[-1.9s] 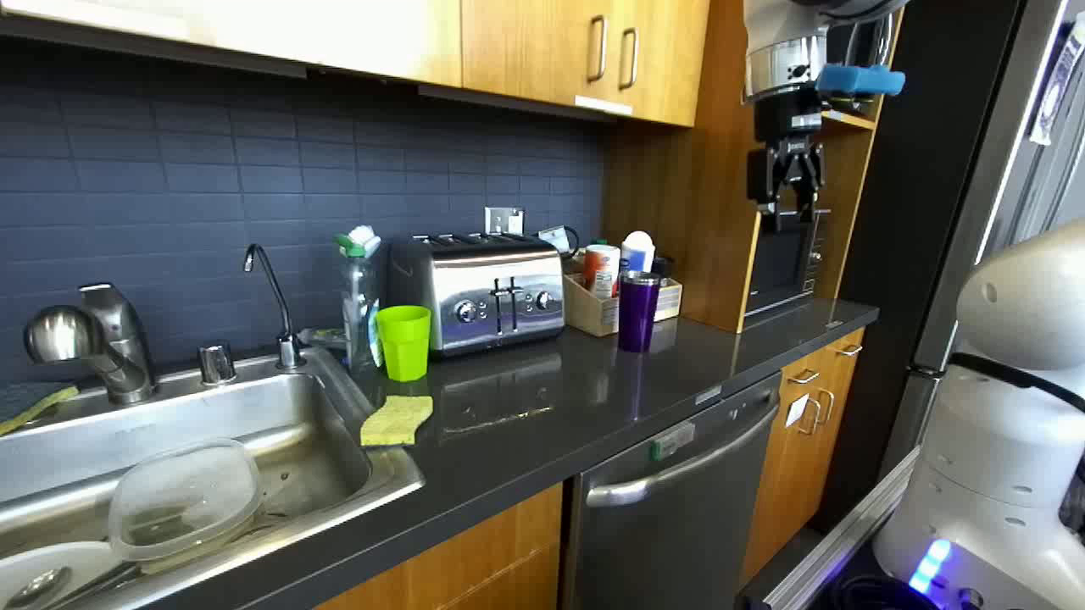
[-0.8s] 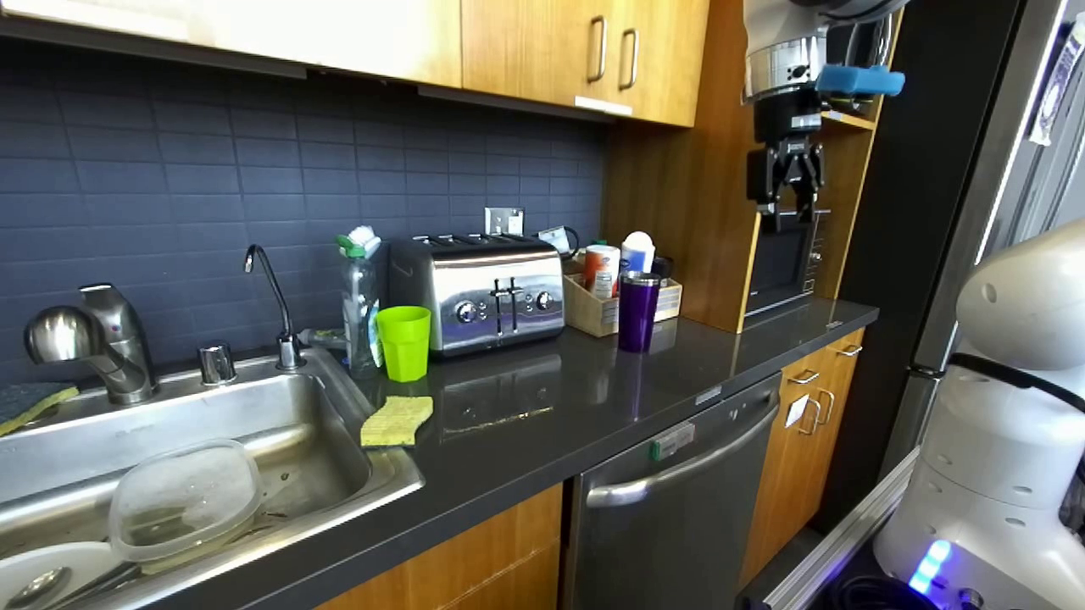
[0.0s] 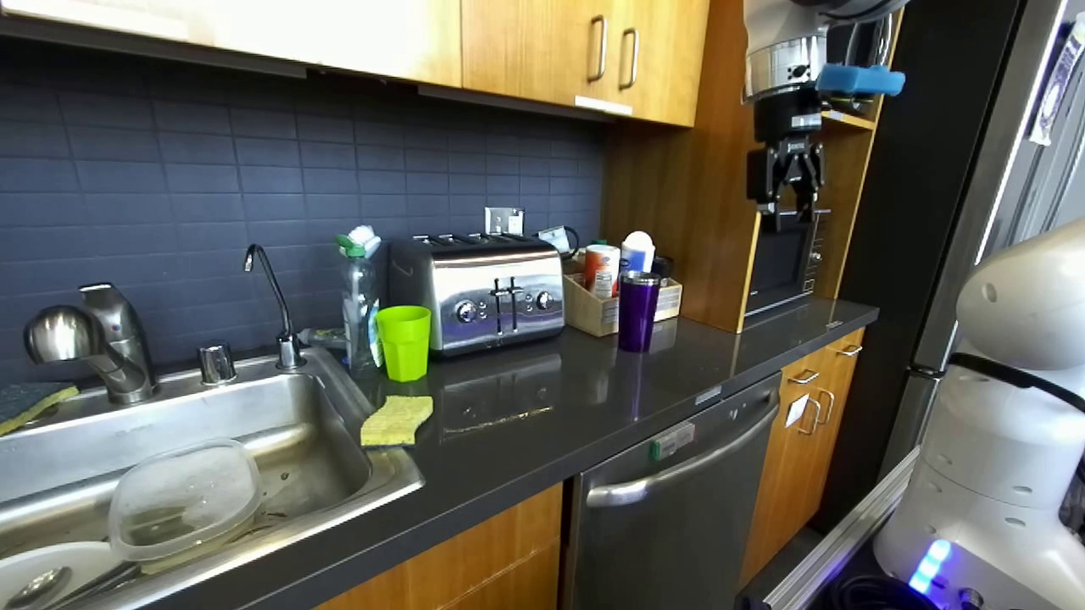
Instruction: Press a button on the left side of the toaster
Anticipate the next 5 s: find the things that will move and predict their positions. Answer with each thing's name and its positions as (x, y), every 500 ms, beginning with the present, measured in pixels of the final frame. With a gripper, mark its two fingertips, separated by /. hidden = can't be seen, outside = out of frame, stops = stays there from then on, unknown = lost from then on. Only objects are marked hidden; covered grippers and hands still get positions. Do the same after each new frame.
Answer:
gripper: (803, 222)/(772, 231) (803, 222)/(772, 231) (803, 222)/(772, 231) (797, 223)/(767, 233) (781, 224)/(755, 236) (770, 217)/(749, 229) (765, 217)/(745, 227) (750, 217)/(732, 227) (715, 232)/(699, 241) (663, 254)/(645, 264) (620, 272)/(599, 283)

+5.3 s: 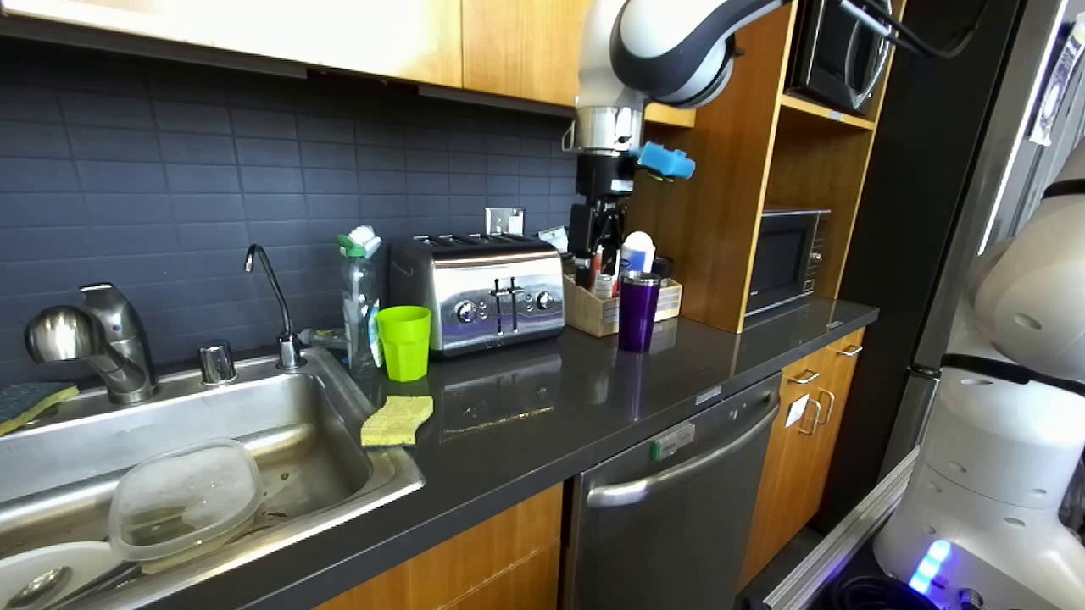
gripper: (607, 274)/(585, 283) (590, 270)/(566, 279) (557, 266)/(523, 269) (533, 272)/(487, 264) (506, 291)/(457, 274) (519, 316)/(472, 291) (529, 314)/(487, 282) (521, 295)/(486, 258) (505, 268)/(476, 228) (501, 282)/(475, 243) (499, 308)/(474, 270)

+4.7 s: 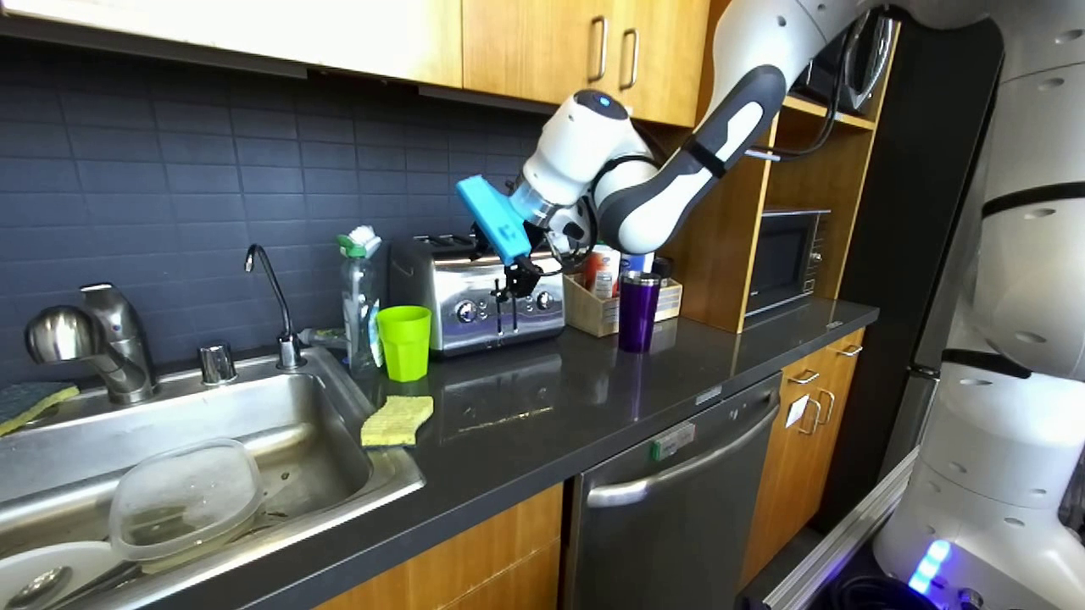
gripper: (500, 296)/(475, 257) (498, 319)/(474, 281) (491, 333)/(478, 311) (487, 338)/(487, 337) (492, 361)/(492, 360) (493, 360)/(493, 360) (499, 342)/(499, 342) (502, 321)/(502, 320) (501, 306)/(501, 306) stops

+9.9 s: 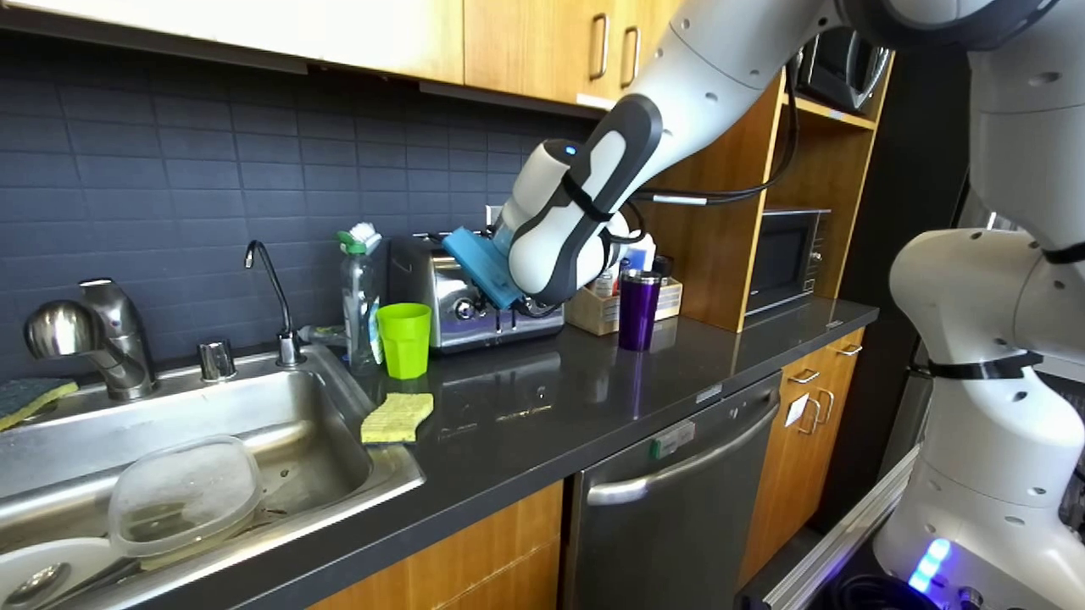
gripper: (481, 307)/(481, 307) (474, 320)/(474, 320) (476, 329)/(475, 329) (484, 329)/(483, 329) (494, 326)/(494, 326) (516, 323)/(515, 323) (532, 324)/(532, 324) (545, 317)/(545, 317) (566, 314)/(565, 314) (578, 318)/(578, 318) (585, 314)/(585, 314)

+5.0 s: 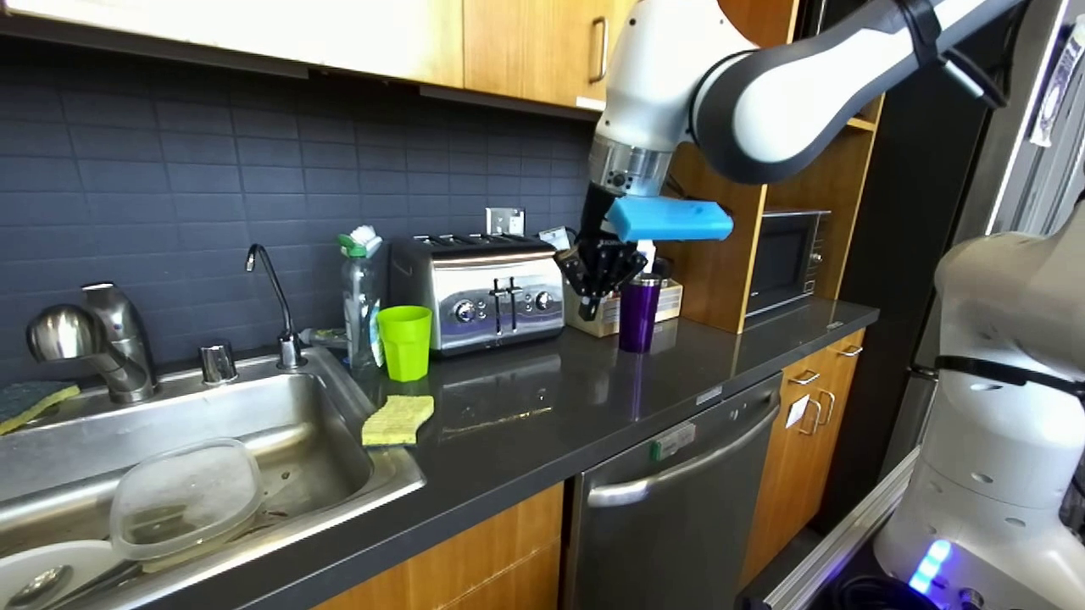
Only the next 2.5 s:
gripper: (585, 314)/(585, 314) (582, 300)/(582, 300) (598, 292)/(597, 292) (613, 282)/(613, 282) (618, 272)/(618, 272) (623, 270)/(623, 270)

